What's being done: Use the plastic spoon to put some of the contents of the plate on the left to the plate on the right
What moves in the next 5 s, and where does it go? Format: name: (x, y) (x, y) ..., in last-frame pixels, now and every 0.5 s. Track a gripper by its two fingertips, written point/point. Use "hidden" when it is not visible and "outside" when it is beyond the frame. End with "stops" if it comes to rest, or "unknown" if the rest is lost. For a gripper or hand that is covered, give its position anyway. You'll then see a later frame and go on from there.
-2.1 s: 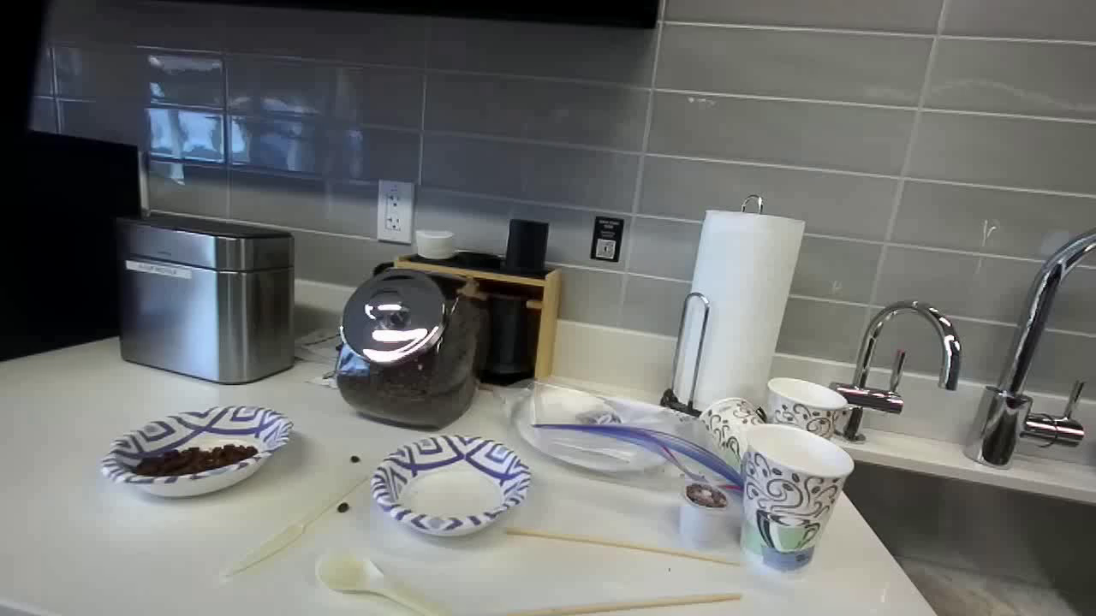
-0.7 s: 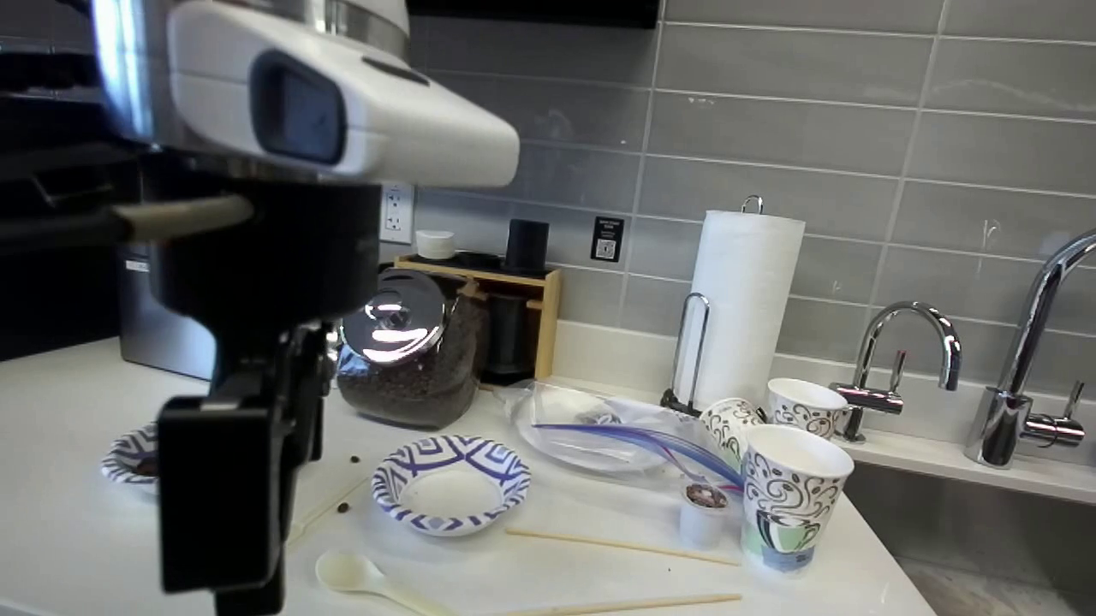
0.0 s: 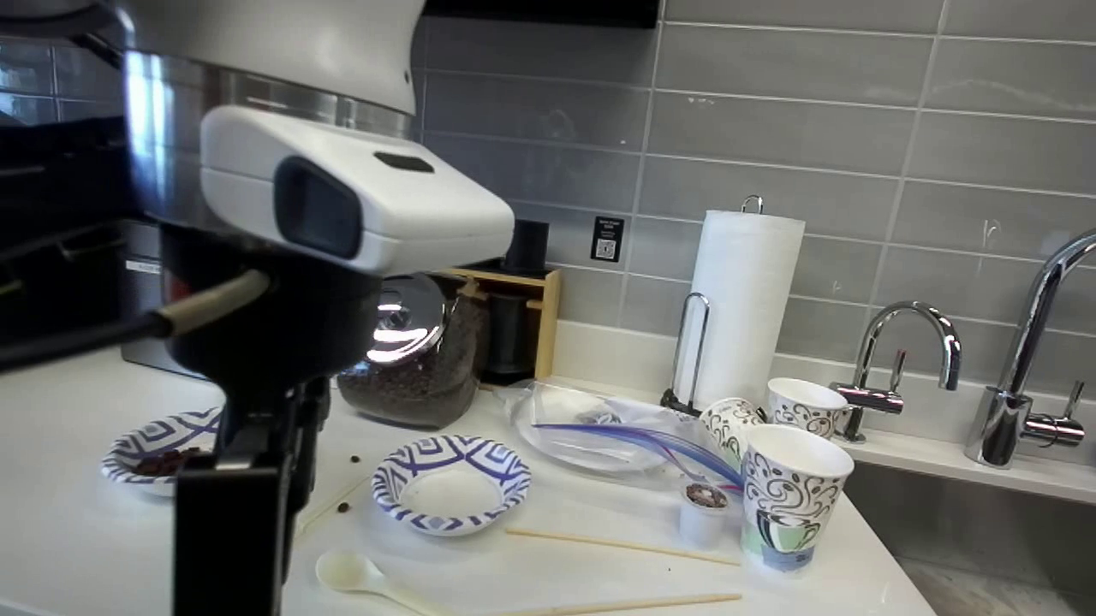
plastic spoon: (384, 589) (384, 589) (384, 589) (384, 589) (384, 589) (384, 589) hidden hidden (310, 572) (300, 445) (305, 350)
wooden stir stick: (611, 606) (611, 606) (611, 606) (611, 606) (611, 606) (611, 606) (593, 604) (582, 602) stops
gripper: outside/(290, 496) outside/(339, 550) outside/(387, 566) outside/(407, 567) outside/(409, 562) outside/(413, 584) outside outside (366, 595)/(370, 580) (347, 461)/(351, 449) (349, 349)/(350, 341)

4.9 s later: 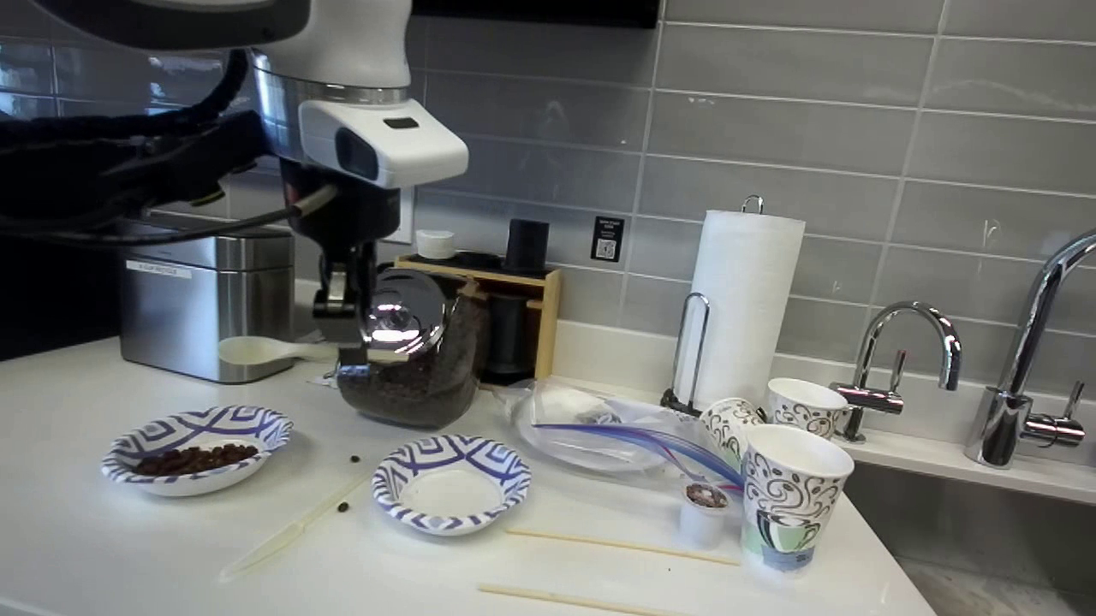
plastic spoon: (307, 352) (300, 342) (300, 342) (296, 337) (285, 313) (278, 282) (274, 277) (271, 280) (272, 308) (257, 337) (255, 374)
gripper: (356, 363)/(358, 355) (347, 351)/(348, 343) (347, 351)/(348, 343) (349, 350)/(350, 341) (334, 314)/(334, 308) (317, 273)/(316, 268) (317, 271)/(316, 266) (314, 269)/(311, 264) (312, 294)/(308, 289) (289, 323)/(286, 318) (291, 356)/(289, 352)

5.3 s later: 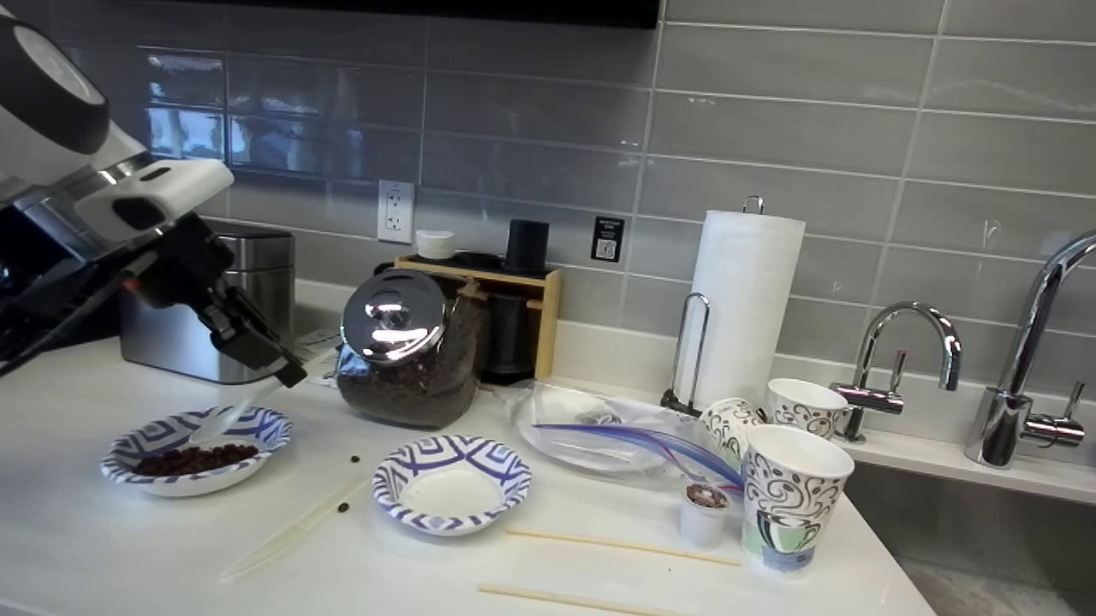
plastic spoon: (260, 397) (288, 409) (284, 404) (275, 407) (280, 409) (285, 410) (282, 413) (275, 415) (266, 418) (260, 423) (251, 426)
gripper: (297, 380)/(296, 376) (326, 391)/(324, 386) (324, 389)/(324, 384) (308, 394)/(307, 389) (325, 388)/(324, 384) (320, 397)/(319, 392) (319, 396)/(318, 392) (317, 394)/(316, 390) (304, 397)/(302, 393) (304, 402)/(302, 398) (294, 405)/(293, 401)

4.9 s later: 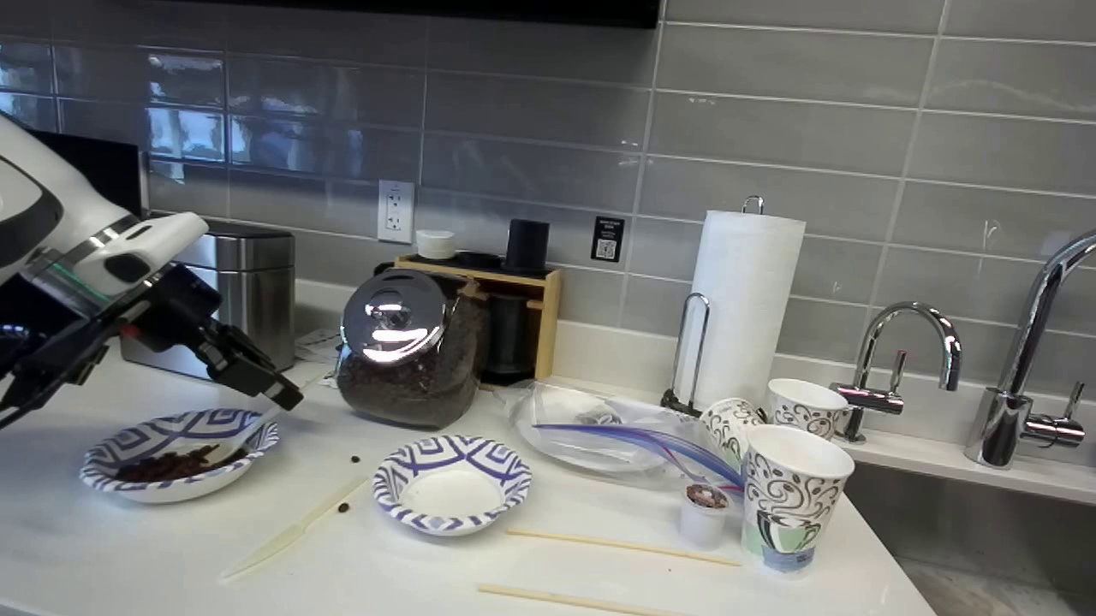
plastic spoon: (254, 426) (238, 429) (223, 431) (210, 433) (204, 433) (205, 437) (211, 436) (213, 433) (220, 427) (233, 421) (281, 420)
patterned paper bowl with beans: (180, 453) (166, 454) (153, 455) (140, 455) stops
spoonful of coffee beans: (192, 459) (175, 459) (158, 460) (144, 460) (134, 459) (135, 460) (142, 460) (143, 453) (149, 444) (159, 435) (207, 433)
gripper: (296, 404)/(294, 400) (283, 407)/(282, 404) (268, 415)/(268, 411) (253, 421)/(253, 416) (246, 424)/(246, 418) (245, 431)/(246, 426) (254, 428)/(255, 422) (252, 424)/(253, 418) (267, 420)/(268, 414) (279, 418)/(280, 412) (323, 422)/(324, 415)

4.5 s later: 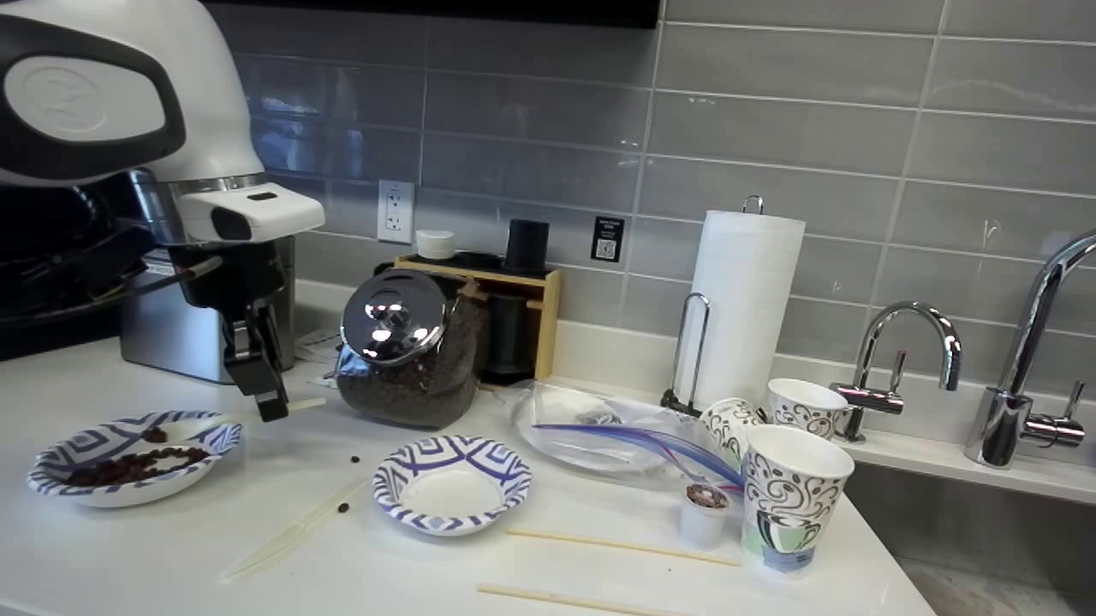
plastic spoon: (230, 421) (278, 420) (326, 419) (379, 416) (476, 394) (500, 356) (509, 327) (510, 316) (528, 316) (547, 317) (564, 325)
spoonful of coffee beans: (156, 435) (204, 433) (252, 431) (304, 428) (409, 408) (441, 381) (455, 366) (463, 366) (458, 410) (451, 456) (445, 496)
gripper: (277, 418)/(278, 412) (319, 422)/(320, 416) (367, 416)/(367, 410) (432, 422)/(433, 414) (525, 392)/(526, 383) (540, 356)/(541, 348) (539, 317)/(539, 310) (537, 302)/(535, 297) (533, 259)/(532, 255) (528, 234)/(526, 230) (602, 320)/(600, 312)

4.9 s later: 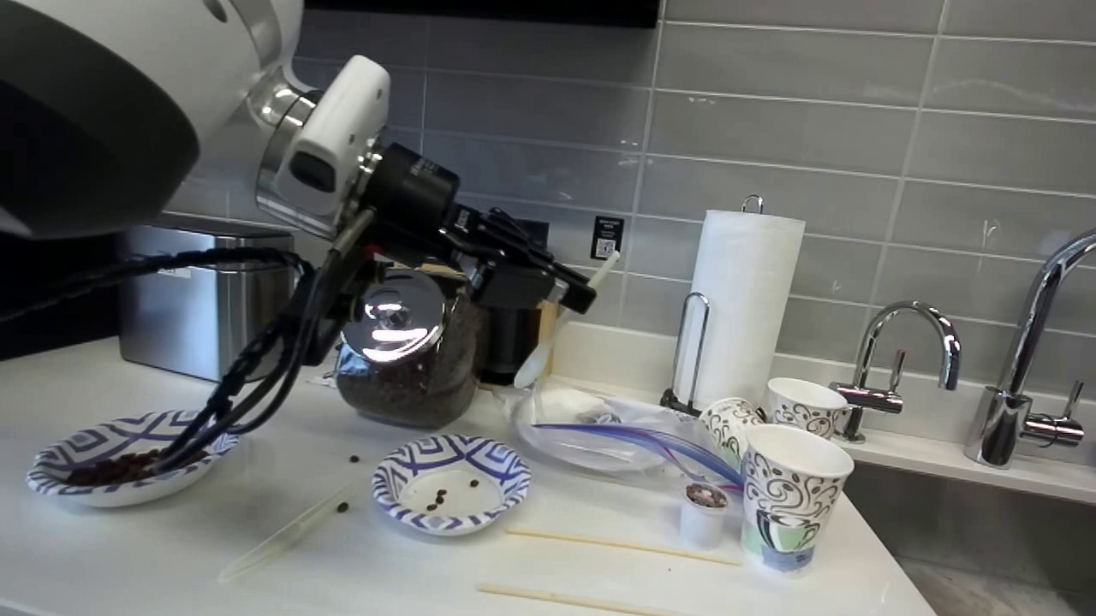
plastic spoon: (563, 318) (564, 365) (565, 412) (528, 425) (491, 438) (467, 397) (408, 396) (367, 465) (379, 528) (377, 570) (356, 601)
gripper: (590, 309)/(588, 302) (643, 373)/(641, 362) (593, 425)/(594, 412) (514, 472)/(519, 458) (519, 469)/(526, 457) (516, 411)/(521, 401) (448, 419)/(452, 409) (421, 486)/(425, 476) (443, 548)/(445, 535) (424, 593)/(428, 577) outside/(412, 603)

